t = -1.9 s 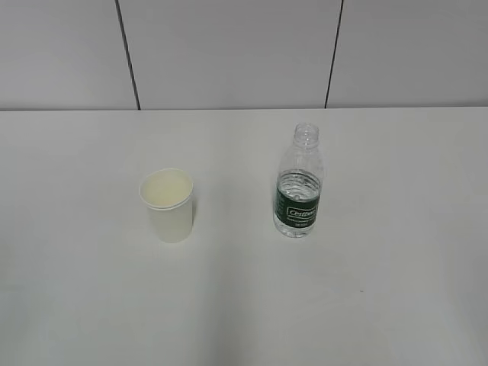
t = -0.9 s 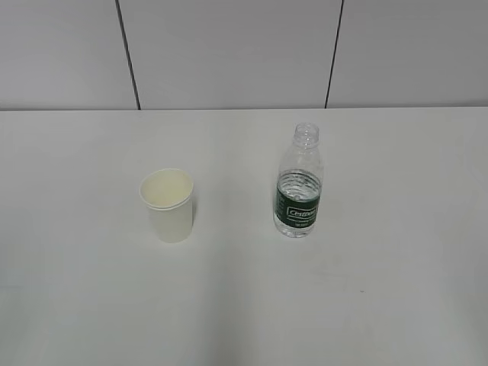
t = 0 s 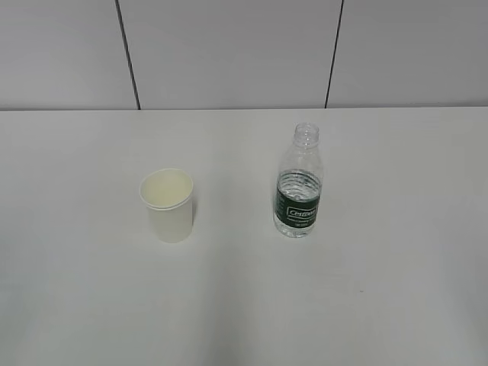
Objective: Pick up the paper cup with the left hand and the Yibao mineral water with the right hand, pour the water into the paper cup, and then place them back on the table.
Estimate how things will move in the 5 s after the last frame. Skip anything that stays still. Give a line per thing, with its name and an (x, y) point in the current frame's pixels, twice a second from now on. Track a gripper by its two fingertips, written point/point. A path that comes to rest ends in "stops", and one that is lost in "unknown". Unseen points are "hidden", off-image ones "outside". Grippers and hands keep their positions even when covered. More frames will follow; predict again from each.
robot's left gripper: outside outside outside outside outside outside outside/(31, 142) (34, 184)/(72, 195) (83, 212)/(111, 231) (104, 211)/(132, 234) (125, 199)/(151, 223)

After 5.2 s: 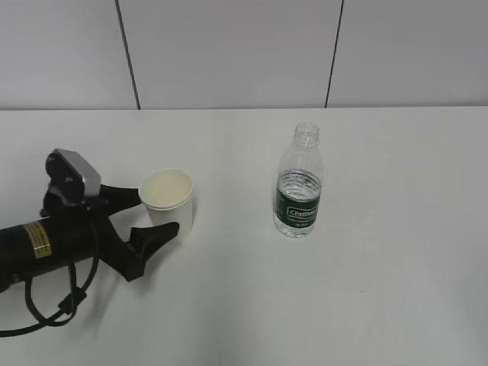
white paper cup: (168, 204) (178, 205) (177, 204) (176, 203) (173, 200) (172, 199) (190, 198) (195, 211) (199, 225) (202, 237) (201, 233)
robot's left gripper: (147, 200)/(171, 225) (168, 196)/(192, 220) (168, 201)/(192, 223) (167, 199)/(191, 220) (167, 199)/(189, 218) (169, 201)/(187, 216) (191, 200)/(206, 220) (203, 230)/(209, 256) (203, 235)/(209, 262) (205, 234)/(210, 261) (204, 230)/(211, 256)

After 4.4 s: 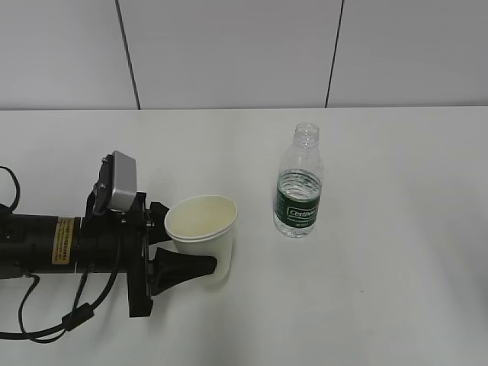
white paper cup: (202, 237) (201, 234) (200, 231) (200, 228) (199, 226) (199, 224) (202, 226) (207, 229) (223, 226) (237, 228) (254, 242)
clear water bottle with green label: (299, 184) (299, 184) (299, 184) (299, 184) (299, 184) (299, 184) (299, 184) (300, 183) (303, 179) (303, 174) (298, 161)
robot's left gripper: (205, 234)/(210, 261) (204, 231)/(211, 258) (204, 229)/(210, 254) (202, 222)/(210, 245) (202, 221)/(210, 244) (202, 221)/(210, 244) (203, 224)/(210, 247) (213, 231)/(219, 255) (224, 225)/(232, 249) (240, 225)/(248, 248) (252, 237)/(259, 263)
robot's right gripper: outside outside (392, 154)/(434, 132) (336, 198)/(366, 174) (313, 204)/(338, 179) (301, 208)/(324, 184) (281, 207)/(301, 184) (284, 204)/(302, 185) (288, 199)/(303, 181) (289, 194)/(305, 175) (286, 181)/(300, 158)

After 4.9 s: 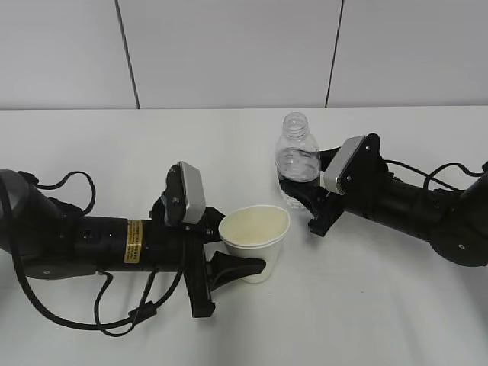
clear water bottle with green label: (298, 162) (297, 159) (296, 156) (295, 156) (293, 159) stops
robot's left gripper: (253, 238)/(260, 264) (247, 229)/(256, 253) (250, 231)/(258, 255) (254, 235)/(261, 260) (253, 239)/(260, 265) (252, 236)/(260, 260) (251, 237)/(259, 262) (250, 236)/(258, 260) (250, 239)/(258, 264) stops
robot's right gripper: (286, 181)/(301, 159) (287, 176)/(300, 150) (289, 164)/(300, 136) (291, 164)/(298, 136) (292, 164)/(297, 136) (292, 164)/(296, 137) (293, 161)/(294, 135) (290, 155)/(291, 130) stops

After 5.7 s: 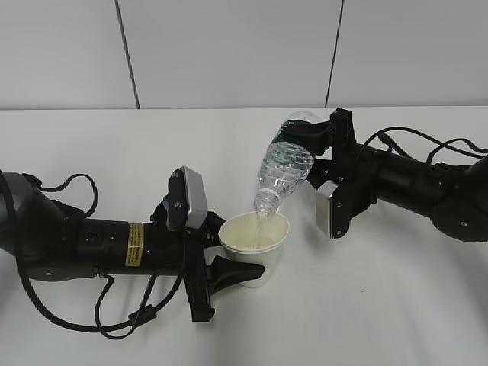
white paper cup: (254, 248) (254, 249) (254, 249) (254, 249) (253, 242) (247, 223) (231, 204) (220, 200) (219, 206) stops
clear water bottle with green label: (289, 159) (289, 159) (289, 159) (289, 158) (288, 156) (293, 144) (301, 141) (298, 164) (297, 189) (299, 194) (297, 194)
robot's left gripper: (252, 243)/(258, 269) (252, 244)/(259, 270) (252, 244)/(258, 270) (252, 244)/(258, 270) (251, 242)/(258, 267) (247, 218)/(257, 240) (220, 195)/(233, 213) (218, 195)/(230, 213) (216, 203)/(229, 223) (214, 204)/(231, 227) (193, 211)/(208, 233)
robot's right gripper: (291, 155)/(289, 131) (291, 154)/(289, 131) (291, 154)/(289, 131) (291, 153)/(288, 130) (289, 154)/(290, 129) (281, 166)/(291, 138) (289, 148)/(307, 135) (277, 193)/(291, 177) (276, 213)/(290, 191) (275, 223)/(294, 191) (281, 223)/(300, 189)

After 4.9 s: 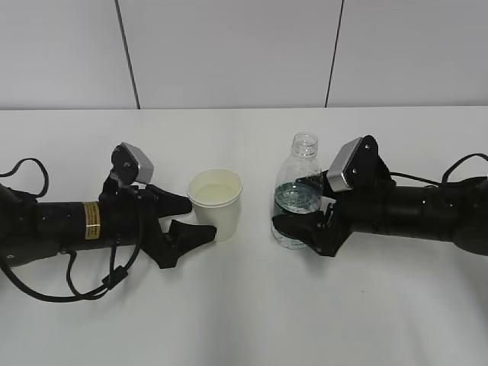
robot's left gripper: (194, 209)/(210, 231) (178, 213)/(191, 235) (167, 203)/(181, 225) (163, 189)/(178, 212) (148, 185)/(164, 205) (101, 173)/(125, 184) (43, 169)/(73, 170) outside/(33, 169) outside/(2, 155) outside outside
robot's right gripper: (279, 220)/(298, 187) (300, 233)/(317, 199) (321, 230)/(337, 198) (323, 226)/(340, 197) (323, 226)/(341, 198) (322, 226)/(341, 198) (322, 225)/(341, 199) (322, 225)/(341, 199) (321, 225)/(341, 199) (319, 225)/(338, 200) (312, 226)/(330, 202)

